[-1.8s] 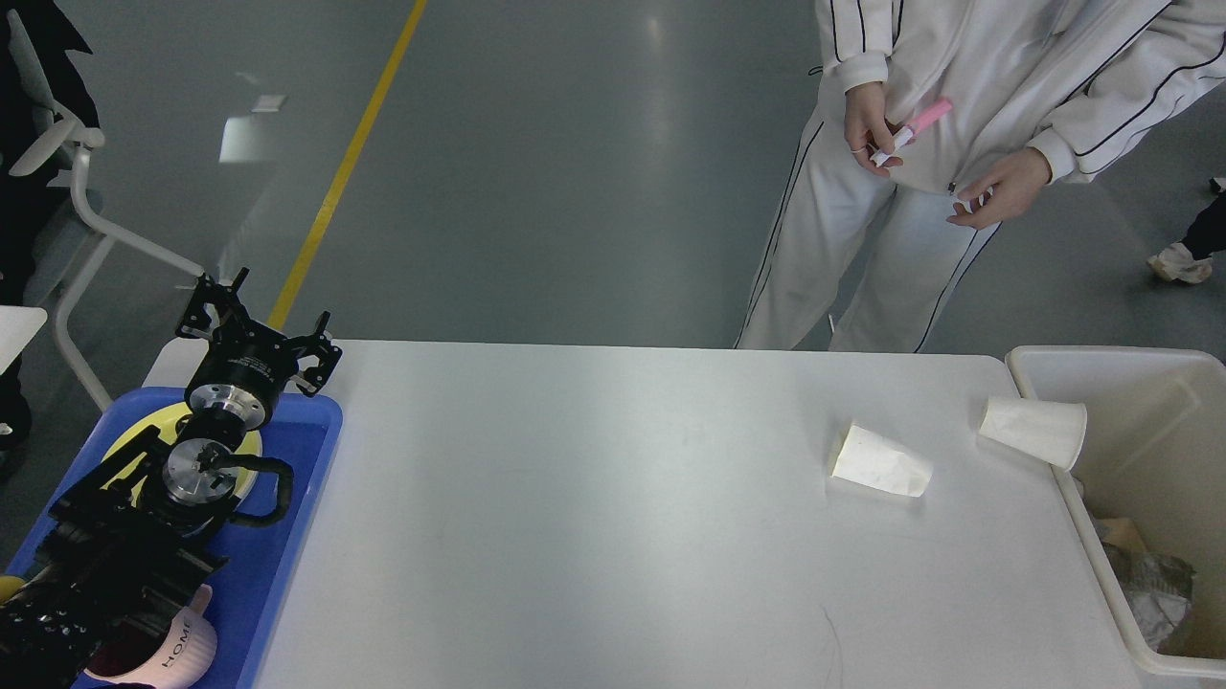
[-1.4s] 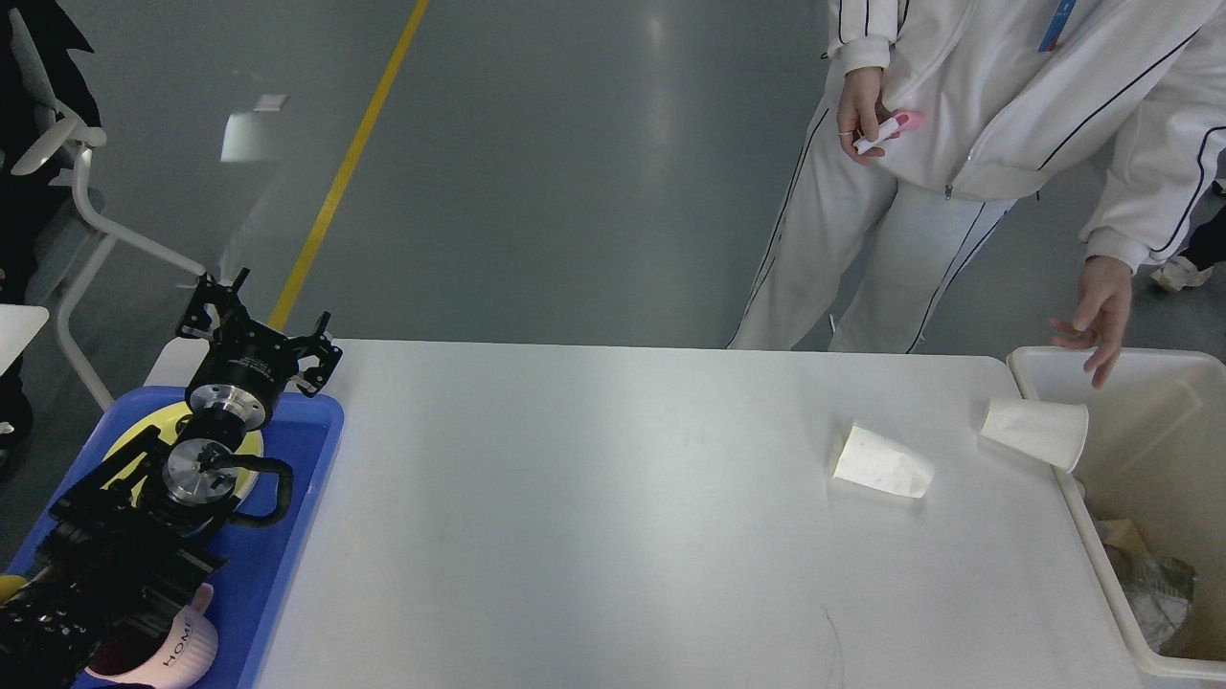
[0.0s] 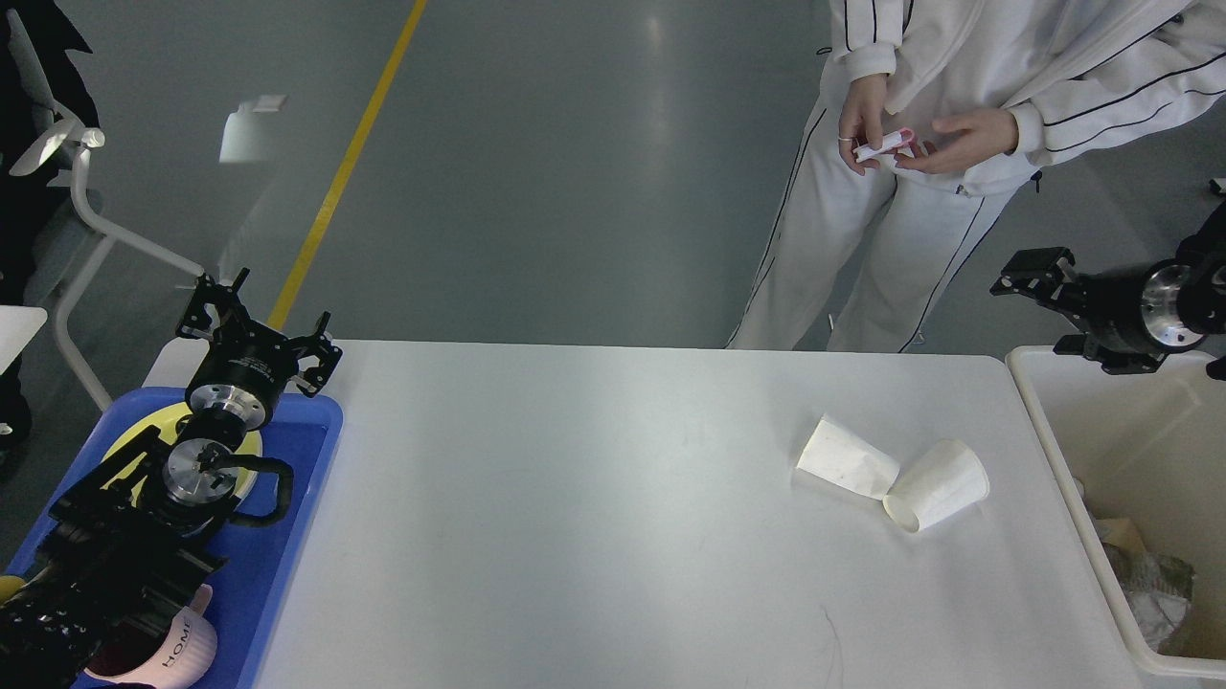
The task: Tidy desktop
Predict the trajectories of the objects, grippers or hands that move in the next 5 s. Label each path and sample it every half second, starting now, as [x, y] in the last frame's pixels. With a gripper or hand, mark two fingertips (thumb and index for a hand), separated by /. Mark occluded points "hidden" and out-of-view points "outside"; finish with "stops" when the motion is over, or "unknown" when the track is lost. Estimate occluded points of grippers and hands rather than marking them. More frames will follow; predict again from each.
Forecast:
white paper cup: [937, 486] [937, 486] [937, 486] [937, 486] [937, 486] [938, 482] [930, 458] [826, 392] [723, 326] [890, 364] [1110, 416]
pink and white marker: [885, 145] [818, 110] [721, 62] [672, 38] hidden hidden hidden hidden hidden hidden [33, 29]
hand on the left: [877, 145]/[866, 168] [815, 105]/[808, 128] [722, 54]/[722, 75] [670, 29]/[674, 50] outside outside outside outside outside outside [29, 17]/[29, 36]
hand on the right: [933, 126]/[898, 163] [844, 75]/[817, 113] [726, 28]/[716, 50] [663, 4]/[659, 17] outside outside outside outside outside outside [33, 17]/[36, 42]
robot's right gripper: [988, 291]/[1048, 343] [858, 335]/[926, 378] [827, 398]/[902, 427] [931, 425]/[1004, 462] [931, 455]/[997, 495] [933, 491]/[941, 496] [939, 452]/[939, 452] [840, 287]/[840, 287] [701, 332]/[701, 332] [943, 353]/[943, 353] [1202, 386]/[1210, 394]

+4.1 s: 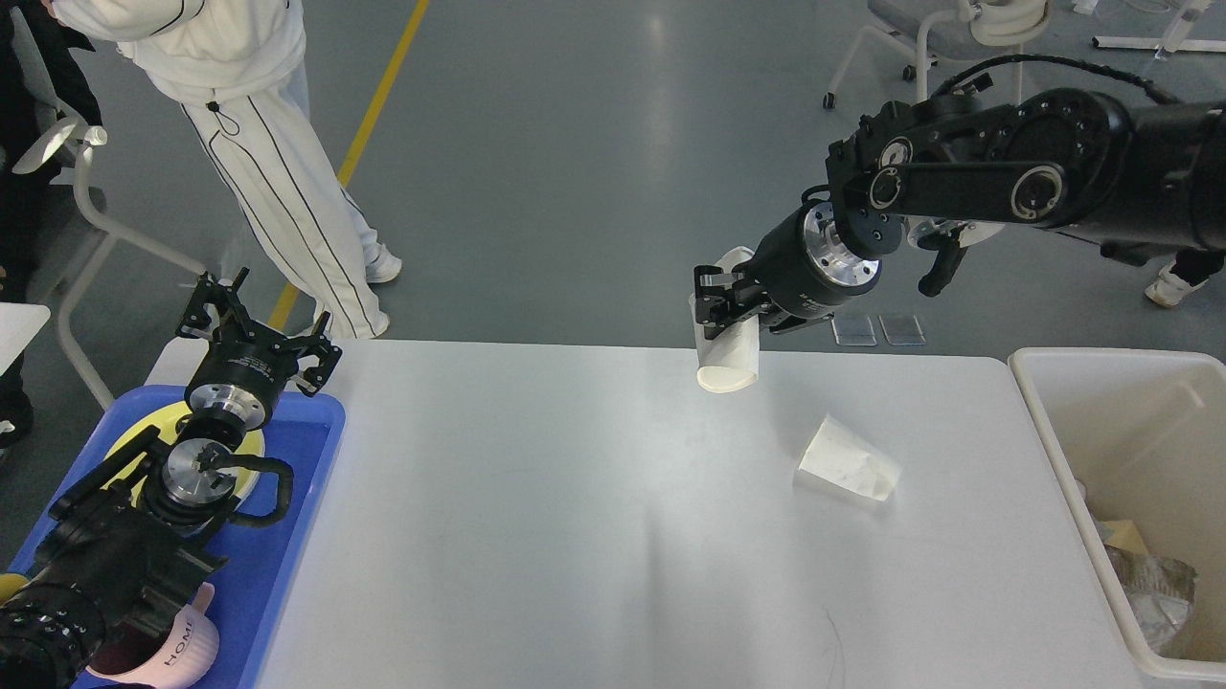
white paper cup: [728, 325] [949, 377] [1170, 430] [1174, 436] hidden hidden hidden hidden hidden hidden hidden
pink and white marker: hidden hidden [33, 29] [72, 19] [116, 29] [134, 43] [86, 57] [62, 29] [61, 32] [51, 32] [24, 30]
hand on the left: outside outside [29, 17]/[29, 36] [64, 13]/[67, 35] [105, 30]/[115, 49] [120, 43]/[135, 66] [69, 44]/[87, 84] [32, 16]/[51, 41] [31, 21]/[43, 43] [31, 30]/[45, 50] [21, 34]/[38, 58]
hand on the right: outside outside [33, 17]/[36, 42] [72, 7]/[66, 34] [118, 12]/[121, 38] [131, 17]/[143, 44] [60, 21]/[77, 47] [25, 19]/[46, 41] [18, 21]/[30, 47] [11, 19]/[15, 47] [8, 19]/[10, 49]
robot's right gripper: [710, 333]/[710, 333] [1046, 339]/[1046, 339] [1186, 375]/outside [1183, 381]/outside [1105, 283]/[1166, 336] [831, 277]/[898, 312] [720, 394]/[801, 406] [847, 405]/[912, 443] [854, 445]/[902, 502] [860, 449]/[882, 520] [863, 409]/[867, 480]

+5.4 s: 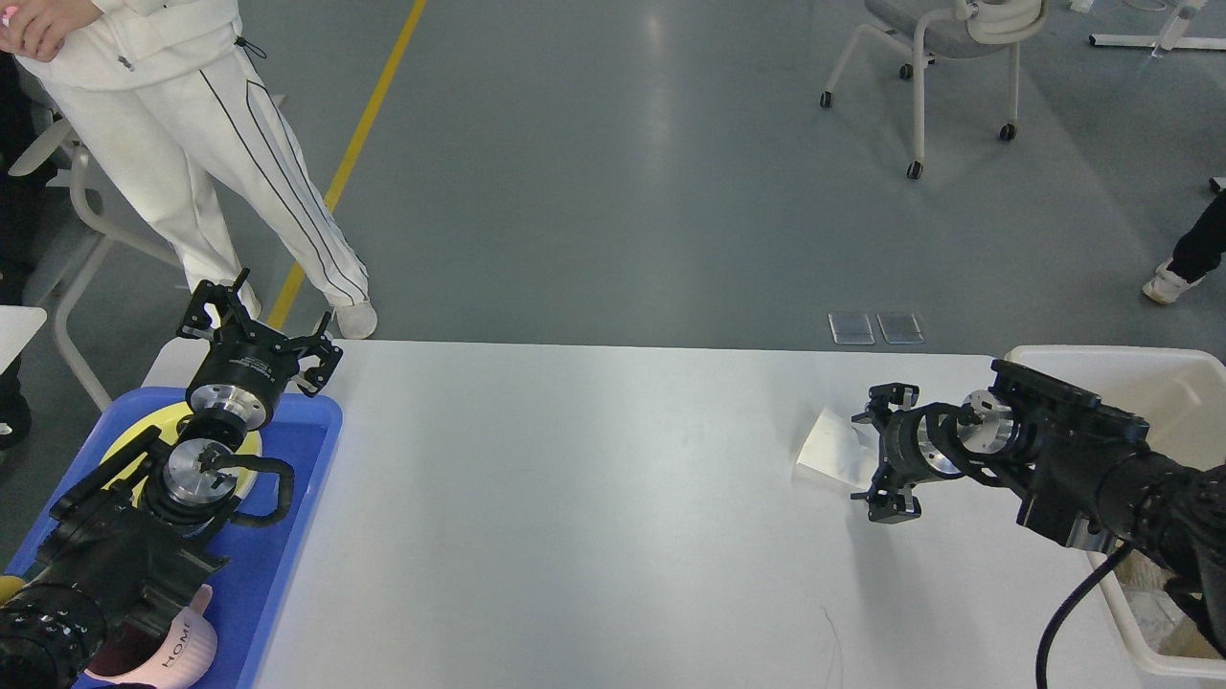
white paper cup: [843, 454] [834, 446] [797, 402] [795, 343] [869, 407] [1105, 394] hidden [1105, 519] hidden hidden hidden
pink and white marker: [13, 17] [17, 22] [30, 44] [49, 74] [55, 73] [76, 84] [176, 69] [335, 36] hidden hidden hidden
hand on the left: [10, 27]/[27, 54] [16, 32]/[42, 61] [22, 43]/[45, 71] [35, 64]/[52, 93] [38, 62]/[61, 93] [57, 80]/[73, 108] [163, 73]/[180, 97] [326, 36]/[337, 69] outside outside outside
hand on the right: [10, 17]/[12, 48] [16, 19]/[28, 49] [25, 32]/[37, 60] [45, 47]/[51, 83] [40, 44]/[49, 79] [66, 52]/[78, 88] [176, 40]/[183, 69] [361, 14]/[373, 36] [543, 18]/[561, 33] [707, 25]/[720, 37] [878, 28]/[895, 40]
robot's right gripper: [855, 425]/[854, 495] [835, 448]/[835, 448] [799, 404]/[799, 404] [792, 330]/[792, 330] [880, 389]/[880, 389] [1157, 378]/[1157, 378] [1191, 370]/outside [1191, 386]/outside [1178, 304]/outside [920, 147]/[969, 206] [850, 100]/[823, 181]

